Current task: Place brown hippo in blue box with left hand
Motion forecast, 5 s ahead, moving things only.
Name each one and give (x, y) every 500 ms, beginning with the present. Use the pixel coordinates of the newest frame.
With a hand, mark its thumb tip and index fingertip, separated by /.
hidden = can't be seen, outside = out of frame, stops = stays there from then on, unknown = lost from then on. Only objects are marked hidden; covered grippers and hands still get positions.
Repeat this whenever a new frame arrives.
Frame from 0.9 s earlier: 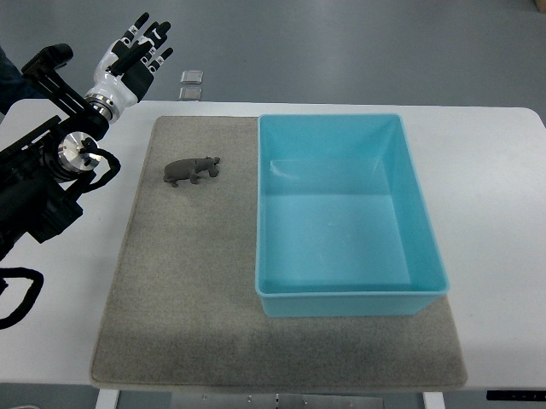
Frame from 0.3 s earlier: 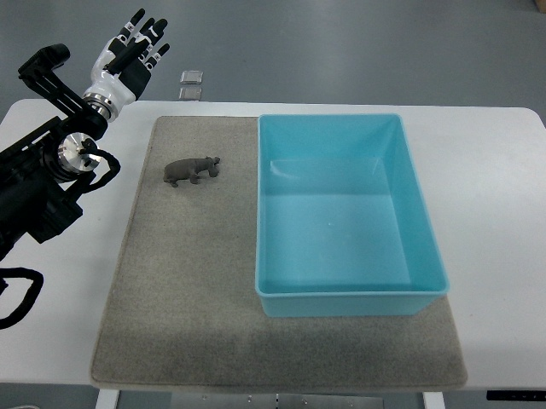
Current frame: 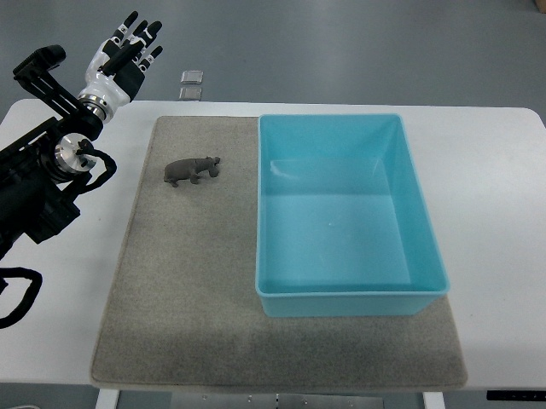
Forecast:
black and white robot hand: (160, 24)/(136, 13) (162, 30)/(137, 18) (183, 53)/(159, 34) (208, 97)/(191, 58) (213, 124)/(208, 73) (212, 150)/(224, 96) (200, 170)/(227, 120) (187, 181)/(221, 135) (185, 189)/(221, 145) (186, 190)/(218, 156) (187, 183)/(210, 160)

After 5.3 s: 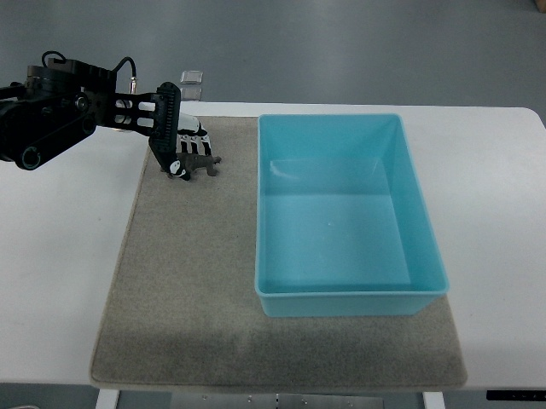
brown toy hippo: (191, 164) (224, 105) (280, 115) (319, 151) (334, 177) (340, 196) (341, 201) stops
black and white robot hand: (189, 179)/(209, 157) (220, 122)/(241, 95) (273, 135)/(299, 106) (309, 170)/(339, 143) (321, 190)/(363, 153) (317, 196)/(373, 140) (279, 157)/(320, 93) (236, 105)/(250, 38) (209, 59)/(191, 5) (198, 37)/(165, 8) (195, 36)/(167, 14)

